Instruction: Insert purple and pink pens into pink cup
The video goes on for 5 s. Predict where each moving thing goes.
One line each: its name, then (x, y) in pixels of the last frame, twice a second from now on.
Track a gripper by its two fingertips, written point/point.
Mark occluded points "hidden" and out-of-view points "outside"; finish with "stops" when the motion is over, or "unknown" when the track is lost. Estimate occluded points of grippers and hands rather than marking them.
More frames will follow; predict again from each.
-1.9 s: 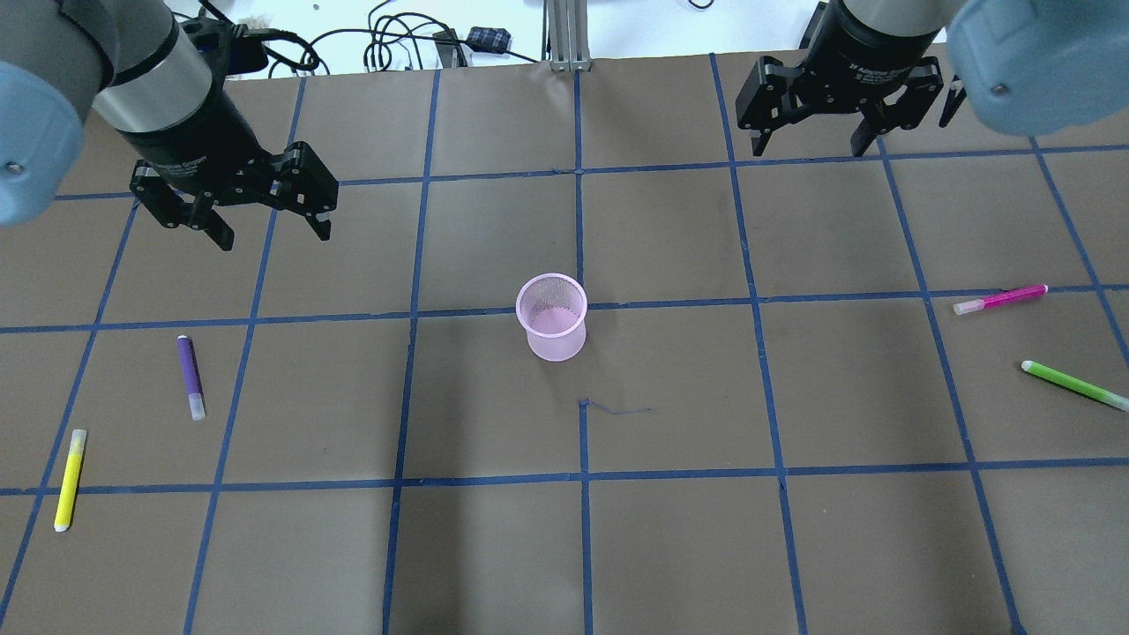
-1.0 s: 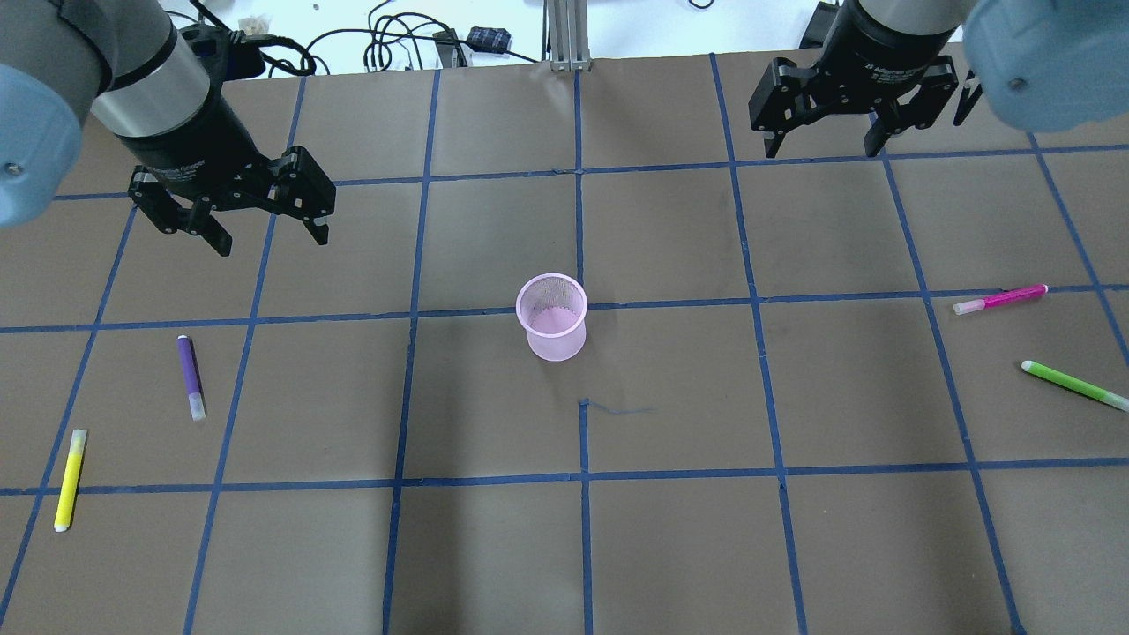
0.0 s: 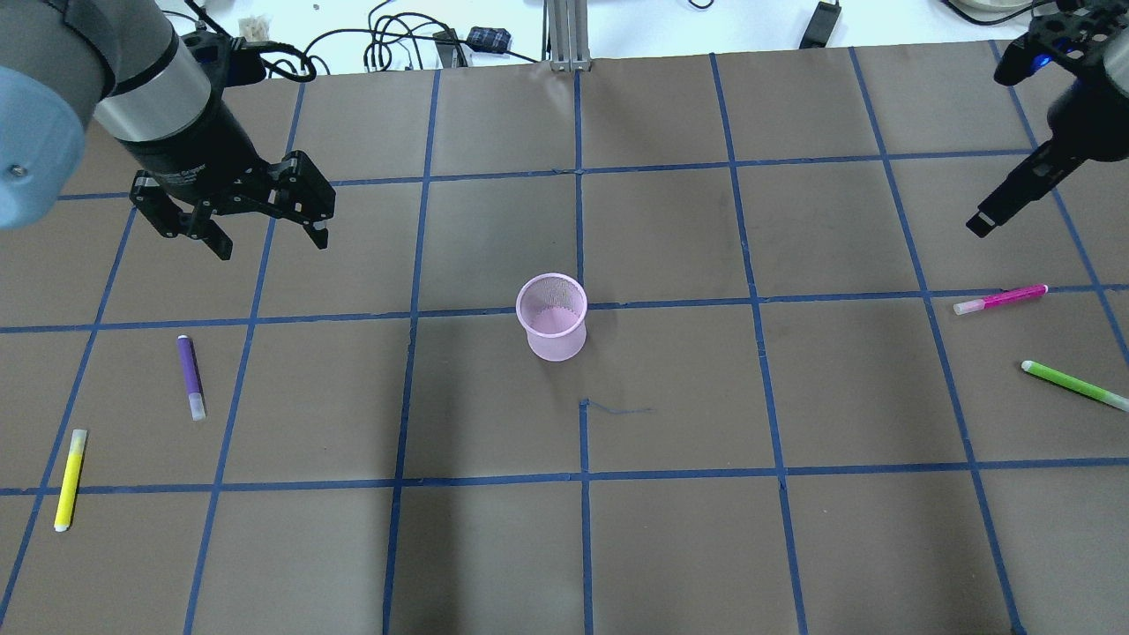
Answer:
purple pen: (191, 377) (191, 377) (191, 377) (191, 377) (191, 377) (191, 377) (191, 377) (188, 372) (183, 360) (178, 349) (172, 297)
robot's left gripper: (234, 250)/(321, 239) (174, 260)/(254, 236) (126, 283)/(198, 254) (110, 312)/(176, 286) (125, 328)/(189, 305) (144, 336)/(204, 315) (159, 344)/(211, 325) (173, 349)/(211, 335) (183, 346)/(201, 339) (170, 322)/(182, 318) (159, 261)/(171, 257)
robot's right gripper: (983, 238)/(1025, 197) (1010, 274)/(1021, 223) (1016, 296)/(1010, 242) (1036, 310)/(1019, 254) (1042, 318)/(1024, 268) (1030, 317)/(1015, 273) (1028, 315)/(1014, 275) (1024, 316)/(1012, 280) (1022, 317)/(1011, 284) (1020, 309)/(1014, 292) (1026, 297)/(1023, 286)

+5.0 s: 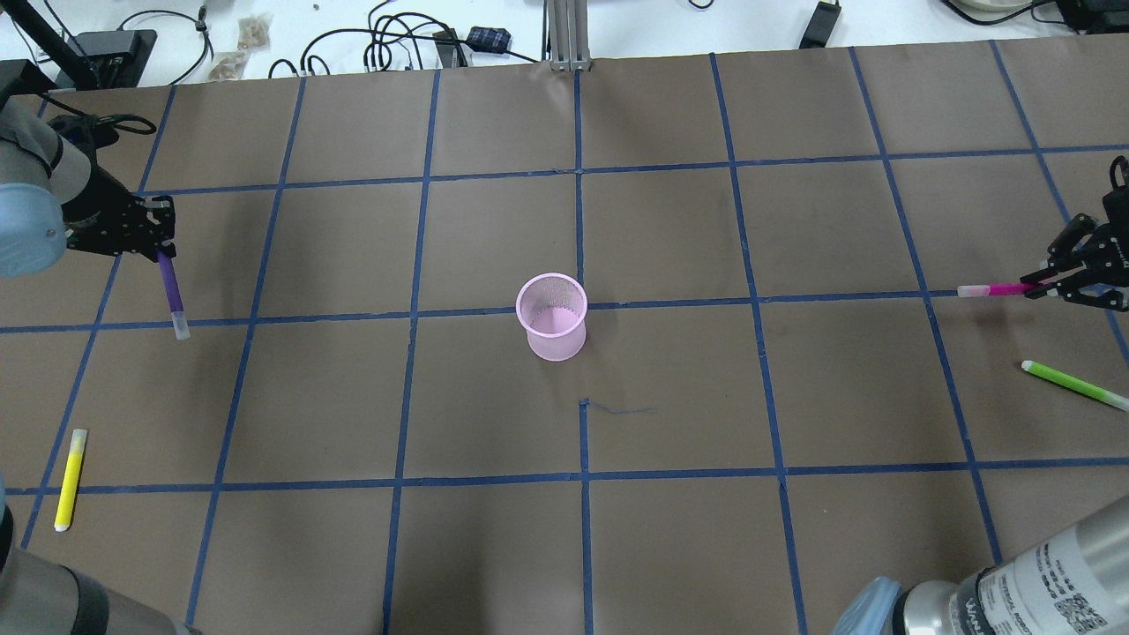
purple pen: (171, 293) (178, 283) (180, 282) (180, 283) (182, 284) (183, 285) (183, 286) (183, 285) (207, 260) (282, 218) (367, 193)
pink pen: (1004, 289) (966, 231) (842, 183) (704, 201) (626, 235) hidden hidden hidden (563, 309) stops
robot's left gripper: (159, 259)/(171, 255) (166, 244)/(178, 240) (169, 243)/(181, 240) (170, 243)/(182, 240) (171, 246)/(183, 242) (172, 247)/(184, 244) (173, 248)/(185, 244) (173, 247)/(185, 244) (185, 229)/(197, 226) (271, 170)/(284, 168) (382, 142)/(395, 139)
robot's right gripper: (1027, 295)/(1023, 284) (1004, 240)/(1001, 228) (882, 187)/(880, 174) (730, 203)/(730, 189) (652, 244)/(653, 231) (607, 268)/(605, 255) (586, 292)/(583, 279) (579, 308)/(574, 289) (606, 288)/(591, 226) (695, 216)/(701, 142) (743, 187)/(794, 123)

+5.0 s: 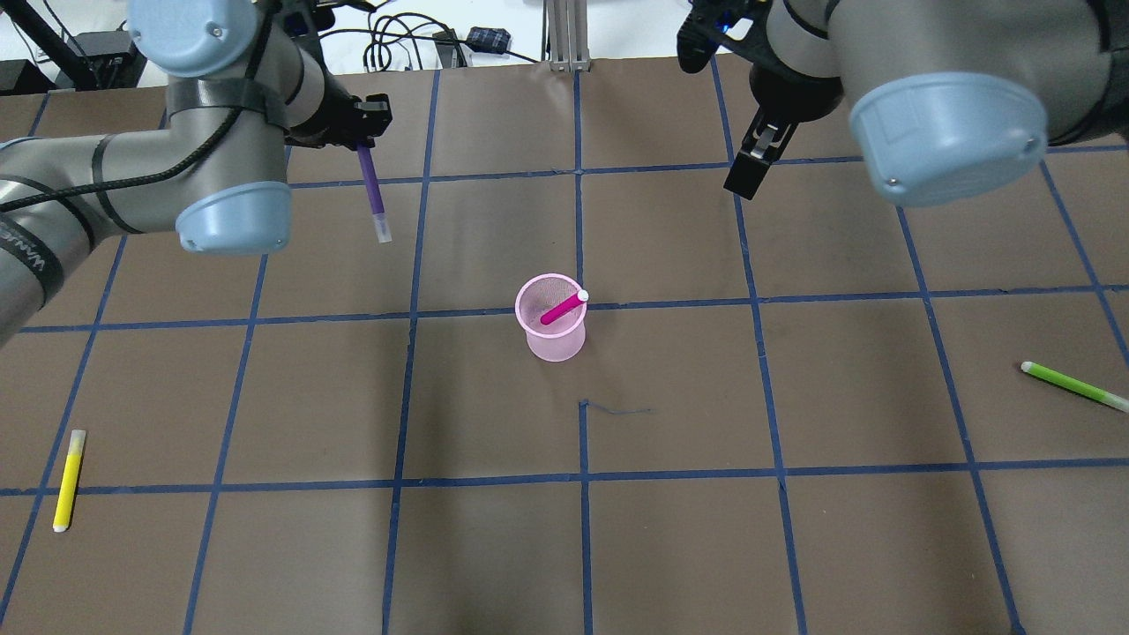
purple pen: (372, 192) (497, 221) (523, 246) (536, 274) (540, 289) (538, 294) (542, 303) stops
robot's left gripper: (389, 143)/(401, 140) (480, 176)/(493, 170) (505, 202)/(517, 197) (512, 222)/(525, 217) (518, 239)/(530, 235) (517, 246)/(536, 240) (496, 248)/(554, 228) (443, 213)/(513, 193) (333, 186)/(412, 180) (266, 212)/(350, 210) (247, 225)/(332, 227)
robot's right gripper: (743, 187)/(797, 125) (735, 178)/(822, 152) (718, 175)/(809, 168) (716, 177)/(807, 171) (721, 178)/(811, 172) (719, 189)/(809, 183) stops

